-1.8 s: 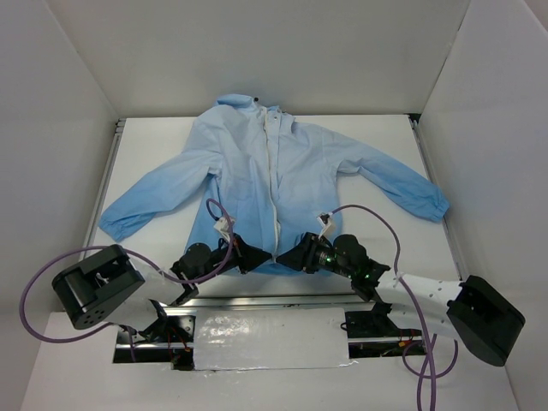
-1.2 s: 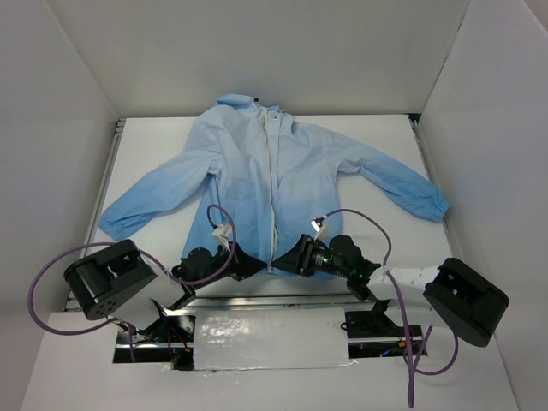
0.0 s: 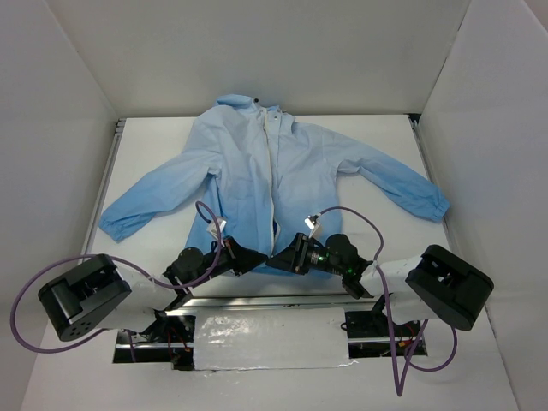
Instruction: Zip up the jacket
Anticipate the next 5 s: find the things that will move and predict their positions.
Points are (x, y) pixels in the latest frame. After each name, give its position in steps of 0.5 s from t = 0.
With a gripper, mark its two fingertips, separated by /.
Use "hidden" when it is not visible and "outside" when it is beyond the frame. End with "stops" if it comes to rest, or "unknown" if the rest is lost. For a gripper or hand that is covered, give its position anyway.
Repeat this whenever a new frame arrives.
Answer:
robot's left gripper: (267, 255)/(267, 255) (267, 254)/(267, 254) (264, 252)/(264, 252) (264, 251)/(264, 251) (265, 253)/(265, 253) (265, 252)/(265, 252) (265, 251)/(265, 251) (265, 243)/(265, 243) (263, 245)/(263, 245) (265, 246)/(265, 246) (269, 247)/(269, 247)
robot's right gripper: (266, 262)/(271, 264) (267, 261)/(269, 262) (270, 259)/(271, 259) (269, 259)/(270, 259) (267, 260)/(270, 260) (268, 259)/(270, 259) (270, 257)/(271, 257) (268, 250)/(270, 249) (269, 255)/(270, 254) (271, 249)/(273, 249) (273, 248)/(275, 248)

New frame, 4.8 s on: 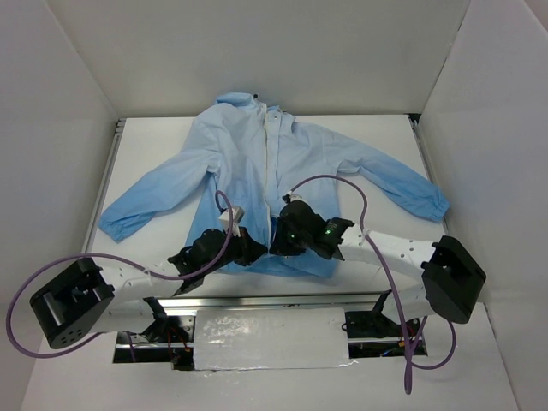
robot's left gripper: (266, 248)/(266, 248) (274, 255)/(274, 255) (273, 262)/(273, 262) (275, 260)/(275, 260) (275, 260)/(275, 260) (276, 259)/(276, 259) (276, 261)/(276, 261) (275, 262)/(275, 262) (268, 261)/(281, 267) (273, 272)/(276, 273) (280, 268)/(280, 268)
robot's right gripper: (271, 251)/(273, 251) (270, 226)/(271, 226) (270, 243)/(274, 243) (270, 260)/(276, 257) (271, 253)/(281, 249) (273, 252)/(282, 249) (273, 257)/(283, 252) (273, 265)/(281, 260) (276, 261)/(285, 256) (278, 261)/(287, 257) (278, 268)/(286, 264)

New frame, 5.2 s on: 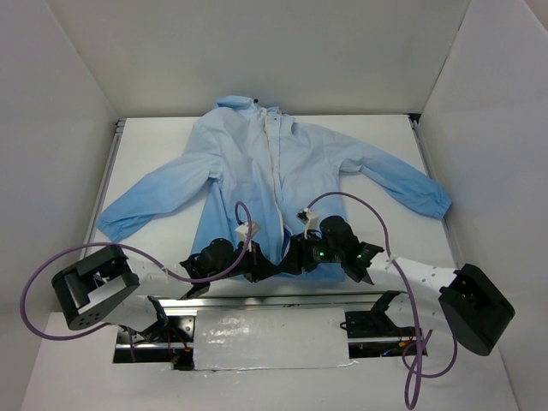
robot's left gripper: (279, 269)/(279, 269) (278, 269)/(278, 269) (278, 270)/(278, 270) (277, 268)/(277, 268) (276, 271)/(276, 271) (274, 270)/(274, 270) (264, 264)/(264, 264) (264, 265)/(264, 265) (266, 264)/(266, 264) (267, 263)/(267, 263) (268, 259)/(268, 259)
robot's right gripper: (277, 268)/(286, 264) (273, 261)/(281, 257) (271, 260)/(277, 257) (274, 263)/(278, 258) (270, 260)/(275, 256) (271, 262)/(273, 258) (272, 269)/(273, 265) (267, 264)/(271, 261) (270, 271)/(274, 271) (269, 272)/(272, 275) (265, 263)/(268, 264)

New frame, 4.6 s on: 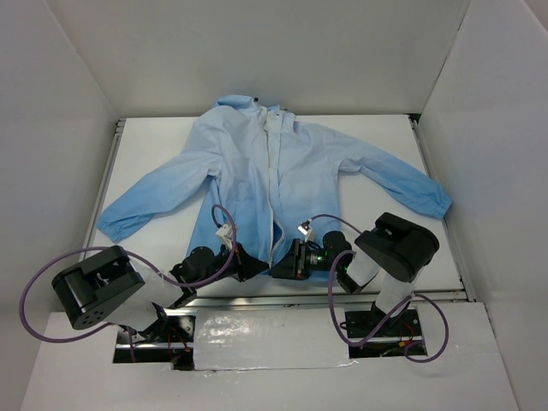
robot's right gripper: (269, 272)/(272, 274) (265, 262)/(267, 263) (265, 262)/(268, 262) (267, 260)/(268, 260) (268, 261)/(268, 261) (266, 261)/(267, 262) (265, 259)/(266, 260) (265, 260)/(265, 261) (265, 261)/(265, 261) (265, 257)/(265, 257) (272, 241)/(272, 241)

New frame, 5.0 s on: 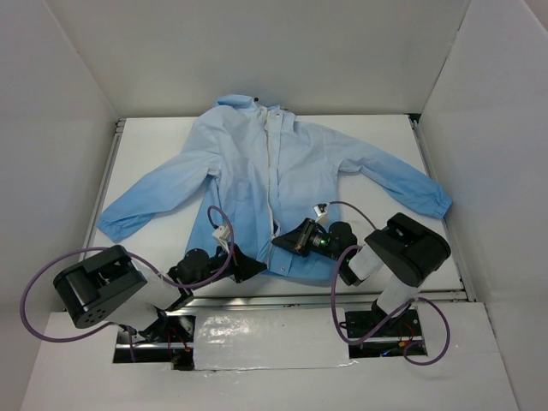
light blue jacket: (271, 188) (271, 188) (271, 188) (271, 188) (271, 188) (271, 189) (270, 197) (268, 211) (267, 215) (267, 218) (271, 214)
robot's left gripper: (266, 265)/(266, 265) (266, 260)/(266, 260) (264, 266)/(264, 266) (260, 265)/(260, 265) (258, 266)/(258, 266) (255, 266)/(255, 266) (257, 233)/(280, 239) (263, 212)/(271, 213) (268, 220)/(268, 220) (267, 228)/(267, 228) (271, 226)/(271, 226)
robot's right gripper: (273, 239)/(273, 239) (272, 207)/(272, 207) (263, 201)/(263, 201) (266, 192)/(266, 192) (271, 173)/(271, 173) (269, 170)/(269, 170) (271, 172)/(271, 172) (267, 184)/(267, 184) (260, 169)/(260, 169) (262, 147)/(262, 147) (281, 119)/(281, 119)

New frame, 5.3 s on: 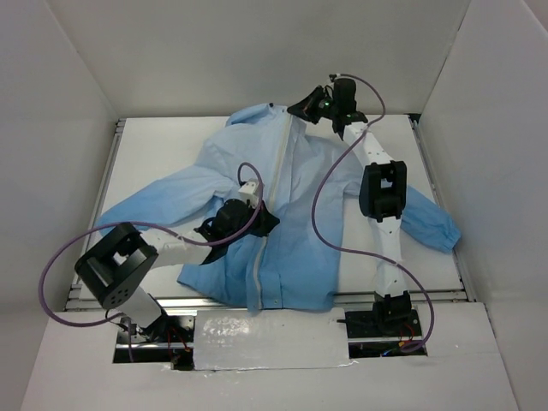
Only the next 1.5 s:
light blue jacket: (276, 210) (294, 189) stops
robot's left gripper: (278, 220)/(278, 220) (267, 199)/(290, 201) (176, 156)/(207, 143) (92, 212)/(128, 194)
robot's right gripper: (289, 110)/(289, 110) (318, 50)/(330, 64) (328, 114)/(350, 119) (389, 218)/(418, 218)

